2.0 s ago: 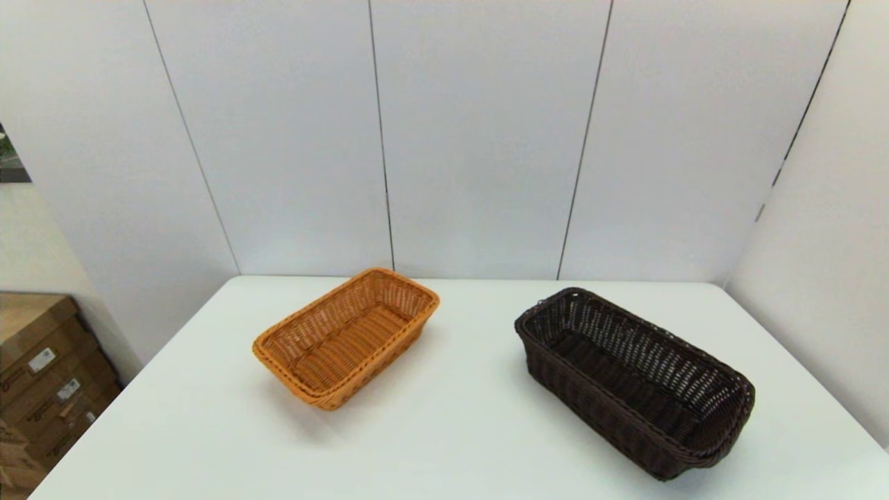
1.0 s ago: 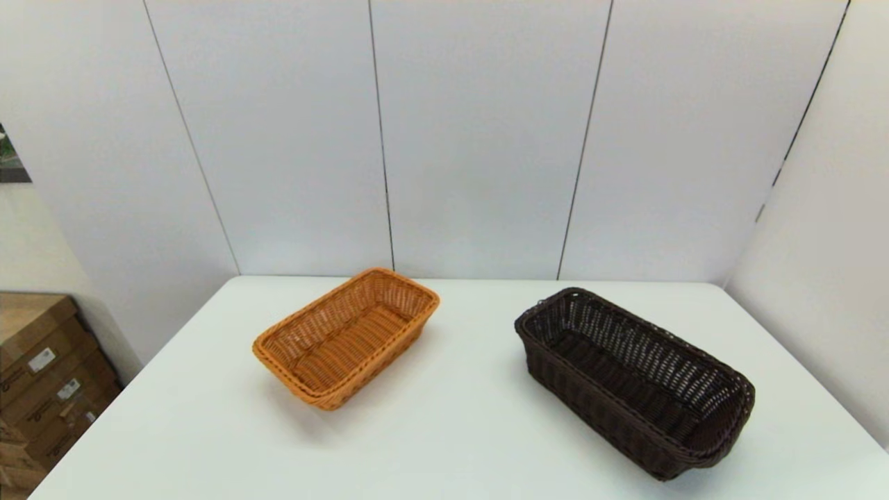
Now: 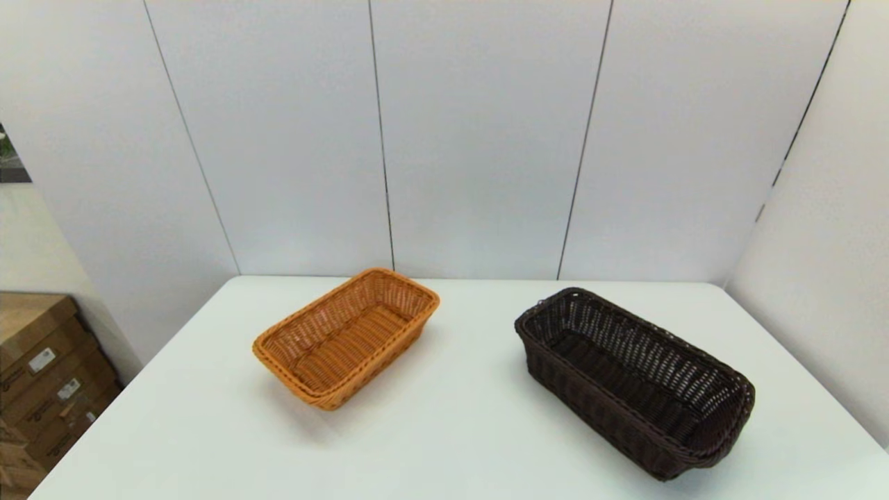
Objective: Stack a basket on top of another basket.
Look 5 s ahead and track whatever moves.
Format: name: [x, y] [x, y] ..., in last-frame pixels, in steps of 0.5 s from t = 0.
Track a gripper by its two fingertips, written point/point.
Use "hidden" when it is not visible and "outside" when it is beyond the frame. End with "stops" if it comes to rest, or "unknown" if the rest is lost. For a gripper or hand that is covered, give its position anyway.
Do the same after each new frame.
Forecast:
orange wicker basket: [347, 339] [347, 339] [347, 339] [347, 339] [347, 339] [347, 339] [347, 339] [348, 339] [350, 342] [354, 342] [373, 352]
robot's left gripper: outside [83, 430]/[172, 413] [146, 446]/[228, 389] [178, 435]/[251, 377] [214, 403]/[276, 352] [247, 400]/[304, 355] [260, 402]/[313, 360] [264, 408]/[313, 368] [285, 390]/[295, 382] [287, 387]/[294, 382] [302, 371]/[309, 366]

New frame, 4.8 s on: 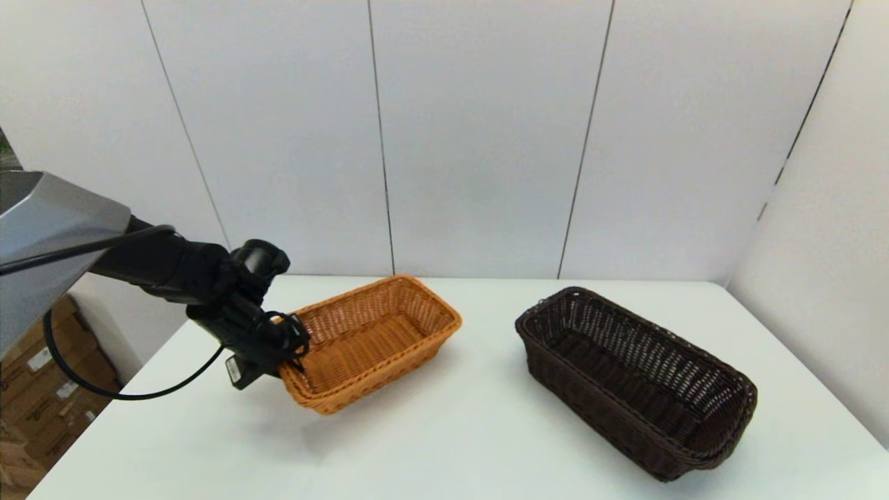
orange wicker basket: [361, 344] [390, 363] [410, 385] [418, 390] [422, 390] [425, 390] [429, 389] stops
robot's left gripper: [293, 378]/[300, 373] [309, 376]/[316, 372] [326, 388]/[334, 386] [335, 394]/[343, 391] [338, 394]/[345, 392] [341, 394]/[348, 392] [348, 392]/[355, 389] [350, 390]/[357, 388] [345, 393]/[368, 385] [337, 391]/[379, 378] [312, 363]/[366, 345]

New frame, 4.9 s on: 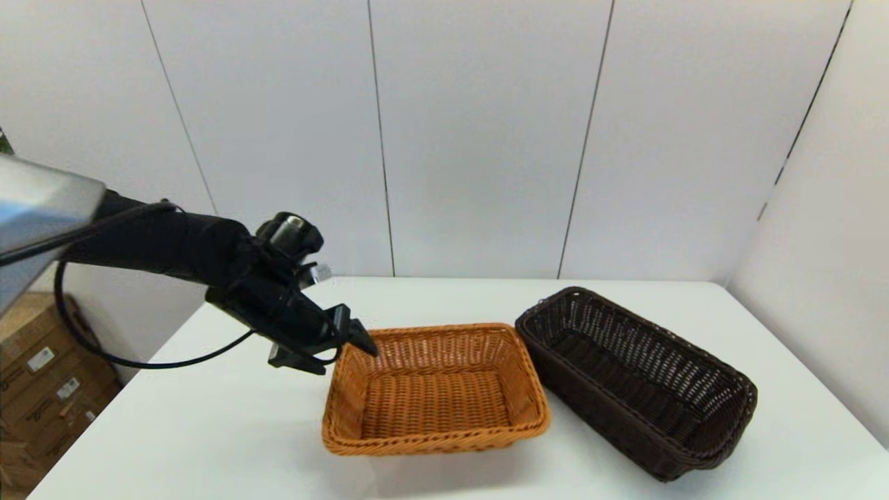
robot's left gripper: [321, 368]/[372, 351] [253, 398]/[323, 384] [136, 482]/[216, 474] outside outside outside outside outside stops

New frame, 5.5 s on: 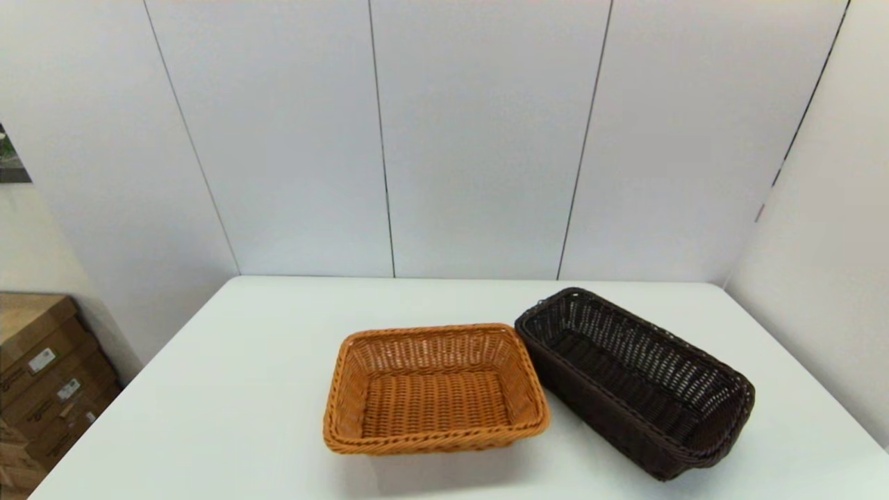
robot's right gripper: outside outside [784, 388]/[869, 383] [725, 379]/[807, 398] [692, 399]/[772, 440] [675, 415]/[754, 459] [665, 420]/[741, 462] [663, 420]/[737, 463] [671, 418]/[733, 455] [698, 429]/[710, 436] [708, 421]/[718, 428]

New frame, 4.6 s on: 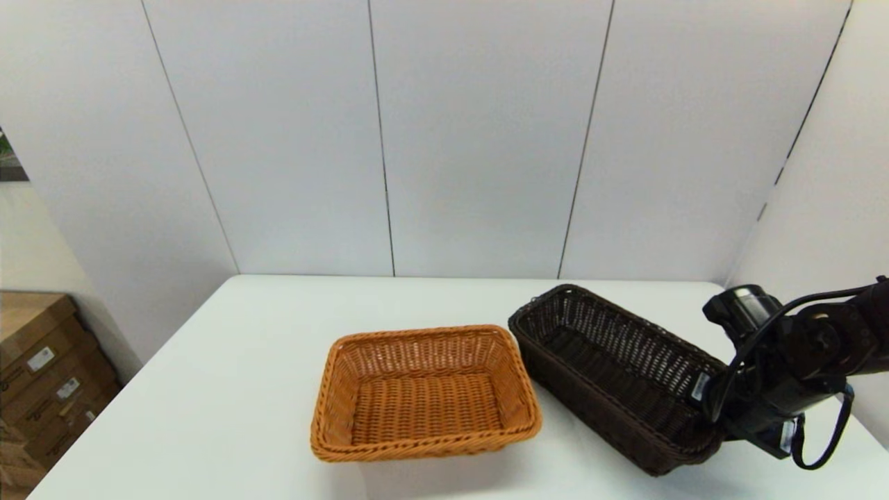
dark brown wicker basket: [624, 378] [633, 374] [660, 340] [635, 309] [584, 308] [529, 314] [474, 321] [452, 337] [431, 351] [417, 358] [411, 358]
robot's right gripper: [699, 428]/[711, 436] [712, 414]/[722, 421] [743, 363]/[753, 371] [718, 321]/[727, 328] [645, 319]/[654, 322] [607, 300]/[615, 304] [555, 305]/[563, 307] [532, 316]/[541, 318] [517, 325]/[526, 327] [501, 329]/[509, 330] [499, 329]/[507, 330]

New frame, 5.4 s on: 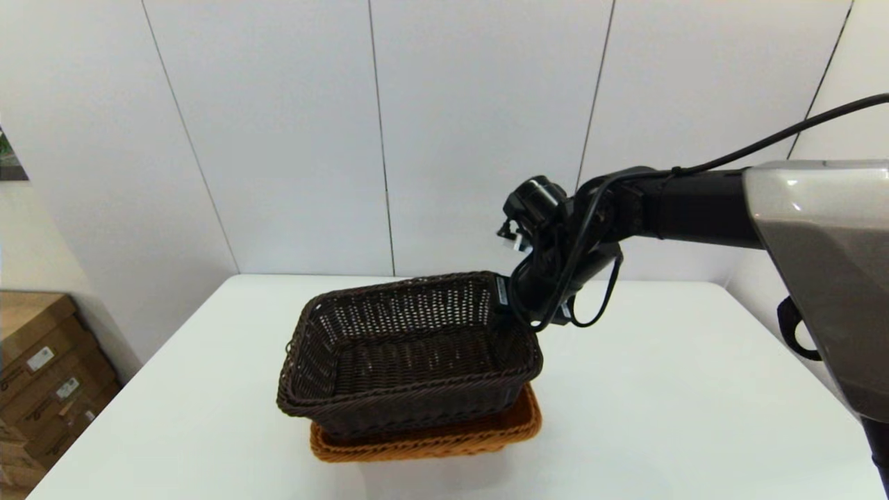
dark brown wicker basket: [410, 356] [415, 353] [420, 351] [420, 351] [419, 353] [416, 350] [414, 347] [416, 349] [418, 352] [420, 369] [421, 374]
robot's right gripper: [497, 328]/[504, 329] [503, 326]/[510, 328] [505, 325]/[513, 326] [503, 327]/[511, 329] [503, 327]/[510, 328] [499, 322]/[506, 324] [498, 323]/[506, 325] [499, 324]/[507, 326] [501, 325]/[509, 326] [495, 323]/[522, 329] [494, 303]/[538, 315]

